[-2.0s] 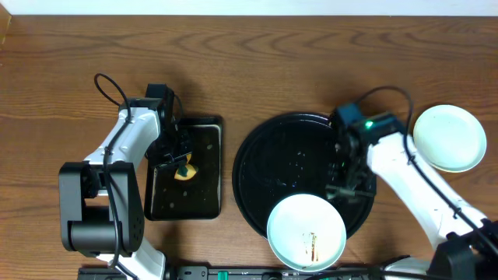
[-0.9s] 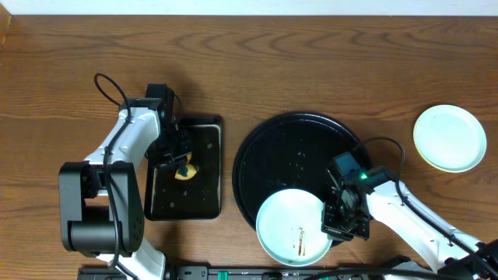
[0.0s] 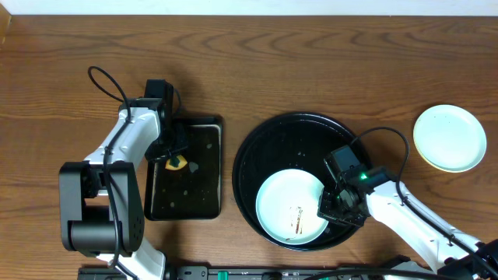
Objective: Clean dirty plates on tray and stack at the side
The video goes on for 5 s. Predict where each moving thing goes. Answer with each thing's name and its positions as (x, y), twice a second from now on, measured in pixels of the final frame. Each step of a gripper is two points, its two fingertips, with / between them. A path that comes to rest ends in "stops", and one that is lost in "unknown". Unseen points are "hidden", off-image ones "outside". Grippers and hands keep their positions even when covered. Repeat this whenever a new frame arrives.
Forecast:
pale green plate: (293, 207) (290, 202) (290, 202) (288, 188) (289, 168) (289, 168) (289, 168) (288, 168) (286, 168) stops
yellow and green sponge: (176, 159) (184, 159) (200, 154) (220, 149) (271, 159) (283, 168) (296, 177) (284, 176) (263, 168) (272, 165) (294, 165)
rectangular black water tray: (184, 168) (189, 167) (196, 168) (196, 168) (196, 168) (196, 168) (196, 168) (195, 168) (192, 168) stops
robot's left gripper: (170, 155)/(172, 155) (184, 155)/(185, 155) (196, 156)/(197, 155) (214, 148)/(215, 148) (268, 161)/(270, 161) (296, 176)/(297, 176) (303, 183)/(304, 183) (273, 175)/(274, 175) (248, 169)/(250, 169) (266, 162)/(267, 161) (296, 162)/(297, 162)
robot's right gripper: (327, 216)/(327, 216) (324, 212)/(324, 212) (324, 212)/(324, 212) (325, 194)/(325, 194) (319, 180)/(319, 180) (318, 180)/(318, 180) (319, 181)/(319, 181) (318, 181)/(318, 181) (313, 183)/(313, 183) stops

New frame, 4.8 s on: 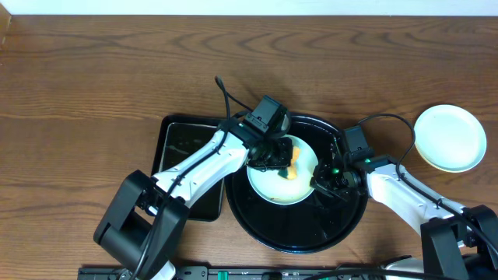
pale green plate: (282, 170) (283, 171) (283, 171) (283, 170) (277, 172) (283, 173) (282, 174) (307, 149) (322, 150) (332, 149) (333, 150)
yellow and green sponge: (289, 163) (302, 168) (286, 161) (266, 155) (253, 163) (235, 153) (241, 159) (255, 157) (261, 153) (243, 148) (207, 151)
robot's left gripper: (287, 164)/(288, 164) (301, 167)/(302, 167) (292, 168)/(293, 168) (260, 154)/(261, 154) (247, 158)/(248, 158) (230, 147)/(231, 147) (239, 155)/(240, 155) (252, 157)/(253, 156) (258, 153)/(260, 153) (251, 148)/(252, 147) (186, 148)/(187, 147)
robot's right gripper: (313, 185)/(313, 185) (314, 186)/(314, 186) (314, 187)/(314, 187) (314, 187)/(314, 187) (311, 187)/(311, 187) (314, 190)/(314, 190) (315, 189)/(315, 189) (343, 152)/(343, 152) (356, 145)/(356, 145) (361, 124)/(361, 124) (347, 127)/(347, 127)

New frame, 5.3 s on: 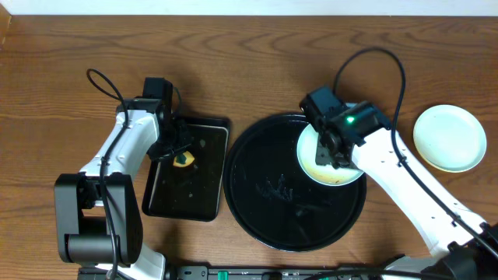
pale green plate: (331, 152) (331, 151) (331, 150) (333, 150) (334, 150) (334, 150) (322, 144) (321, 142) (323, 131) (327, 135) (338, 153)
round black tray: (295, 182) (295, 182) (295, 182) (295, 182) (295, 182) (295, 182) (294, 186) (300, 187) (304, 185) stops
robot's right gripper: (331, 157)/(356, 160) (328, 182)/(353, 195) (311, 156)/(327, 179) (351, 151)/(369, 179) (345, 172)/(361, 197) (339, 163)/(352, 188) (341, 150)/(350, 172) (344, 146)/(354, 163) (343, 153)/(343, 153) (344, 160)/(344, 160) (373, 161)/(373, 161)

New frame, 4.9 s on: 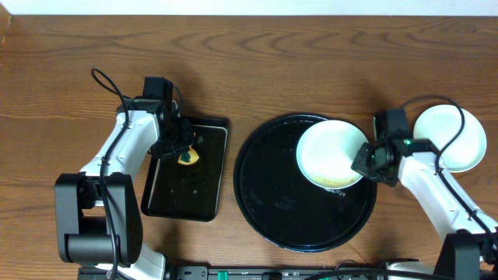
pale green plate: (333, 154) (353, 149) (365, 139) (360, 121) (358, 113) (378, 117) (404, 122) (431, 127) (451, 139) (455, 133) (449, 129)
robot's right gripper: (367, 168)/(367, 168) (389, 144)/(389, 144) (398, 129)/(398, 129) (379, 106)/(379, 106) (384, 102)/(384, 102) (381, 110)/(381, 110) (424, 118)/(424, 118) (471, 145)/(471, 145) (484, 169)/(484, 169) (486, 160)/(486, 160) (434, 131)/(461, 158)

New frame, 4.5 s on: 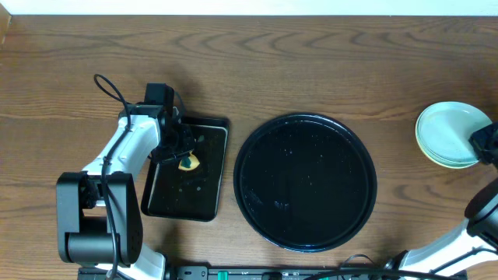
pale green plate: (455, 133) (449, 129) (442, 125) (436, 121) stops
stack of pale plates: (451, 135) (446, 131) (441, 127) (436, 122) stops
robot's left gripper: (184, 156)/(185, 155) (184, 156)/(185, 155) (184, 156)/(185, 155) (173, 160)/(197, 151) (162, 142)/(189, 133) (152, 157)/(184, 153) (142, 176)/(178, 172) (142, 176)/(179, 172) (142, 176)/(179, 172) (141, 176)/(179, 172) (107, 122)/(158, 131)
robot's right gripper: (484, 160)/(484, 160) (432, 131)/(460, 157) (447, 105)/(478, 135) (450, 91)/(487, 123) (428, 93)/(468, 121) (434, 97)/(476, 125) (433, 103)/(476, 132) stops

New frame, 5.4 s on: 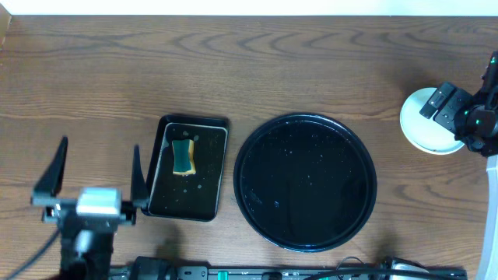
robot's left gripper: (72, 140)/(135, 147) (114, 162)/(161, 169) (146, 159)/(184, 170) (151, 163)/(187, 169) (147, 165)/(182, 166) stops
robot's right gripper: (433, 104)/(476, 132) (433, 104)/(476, 132) (433, 104)/(476, 132) (433, 104)/(476, 132) (433, 104)/(476, 132) (433, 104)/(476, 132) (437, 104)/(482, 130) (432, 52)/(491, 60) (395, 123)/(450, 123) (367, 155)/(414, 151) (363, 157)/(410, 151)

